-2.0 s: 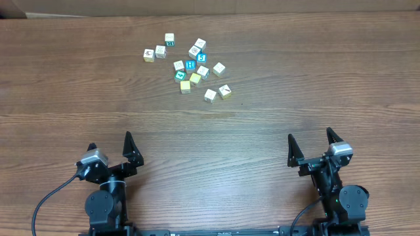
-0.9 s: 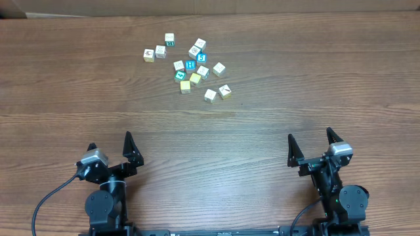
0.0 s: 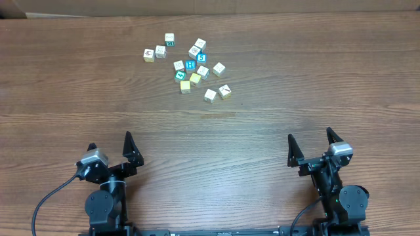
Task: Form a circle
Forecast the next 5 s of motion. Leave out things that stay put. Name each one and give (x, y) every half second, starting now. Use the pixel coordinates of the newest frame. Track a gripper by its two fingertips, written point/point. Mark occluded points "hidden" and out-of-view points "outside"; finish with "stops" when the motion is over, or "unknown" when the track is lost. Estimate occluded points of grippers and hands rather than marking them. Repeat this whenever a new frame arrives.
robot's left gripper: (95, 145)/(126, 134) (95, 145)/(126, 134) (95, 145)/(126, 134) (95, 145)/(126, 134) (95, 145)/(126, 134) (99, 143)/(131, 135) (84, 126)/(123, 121) (71, 54)/(114, 44) (102, 35)/(126, 27) (153, 42)/(161, 40) (187, 51)/(195, 51)

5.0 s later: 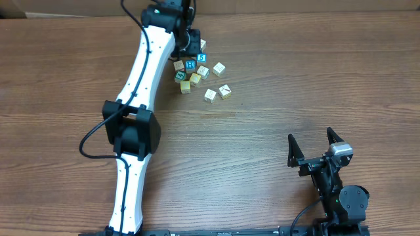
blue letter block: (190, 66) (190, 66) (190, 66) (190, 66) (190, 67) (189, 67) (189, 67) (188, 60) (187, 61) (196, 77) (209, 98)
robot's left gripper: (187, 51)/(195, 51) (188, 60)/(196, 59) (184, 62)/(195, 61) (184, 60)/(196, 59) (185, 63)/(194, 62) (185, 64)/(194, 63) (186, 66)/(192, 65) (186, 60)/(192, 60) (180, 57)/(186, 57) (202, 65)/(207, 65) (219, 106)/(224, 107)

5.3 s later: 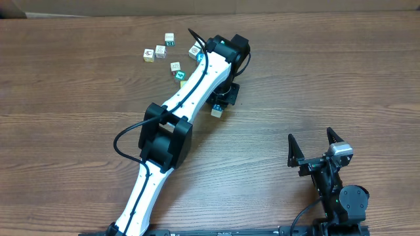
blue letter block: (217, 110) (208, 110) (198, 110) (189, 115) (179, 123) (192, 115) (194, 121) (196, 119) (198, 118) (200, 116) (201, 114)
robot's left gripper: (217, 106)/(221, 108) (203, 90)/(208, 91) (196, 103)/(200, 104) (188, 106)/(193, 107) (177, 120)/(182, 121) (188, 112)/(193, 112) (192, 118)/(196, 118) (193, 117)/(197, 117) (197, 115)/(201, 115) (198, 114)/(202, 114) (198, 111)/(203, 111)

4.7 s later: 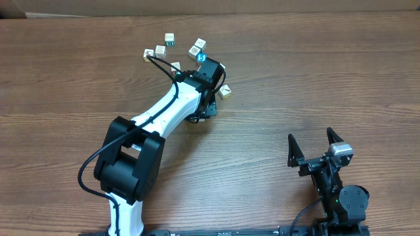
blue letter block: (200, 115) (201, 113) (201, 113) (194, 120) (192, 120) stops
robot's left gripper: (197, 113)/(202, 113) (198, 111)/(203, 111) (198, 111)/(203, 111) (193, 117)/(197, 118) (190, 116)/(195, 118) (190, 119)/(194, 120) (186, 118)/(198, 122) (186, 105)/(200, 110) (183, 58)/(200, 57) (184, 77)/(195, 75) (180, 84)/(192, 83)

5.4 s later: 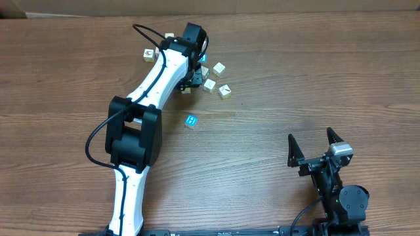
yellow block: (185, 87) (186, 88) (187, 92) (189, 97) (192, 100) (194, 103) (195, 106) stops
robot's left gripper: (179, 84)/(191, 83) (180, 88)/(188, 88) (184, 92)/(189, 92) (186, 98)/(191, 97) (195, 101)/(200, 100) (192, 102)/(198, 101) (186, 106)/(200, 104) (190, 101)/(200, 100) (191, 102)/(197, 101) (190, 104)/(195, 103) (190, 104)/(194, 104)

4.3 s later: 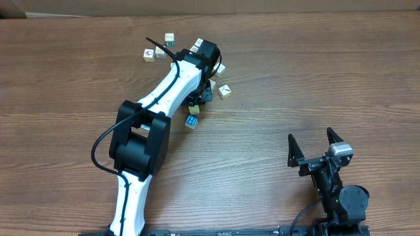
robot's left gripper: (190, 104)/(195, 103) (190, 104)/(194, 103) (189, 105)/(193, 104) (188, 106)/(193, 105) (185, 106)/(196, 104) (184, 105)/(196, 102) (159, 76)/(179, 68) (119, 82)/(145, 66) stops

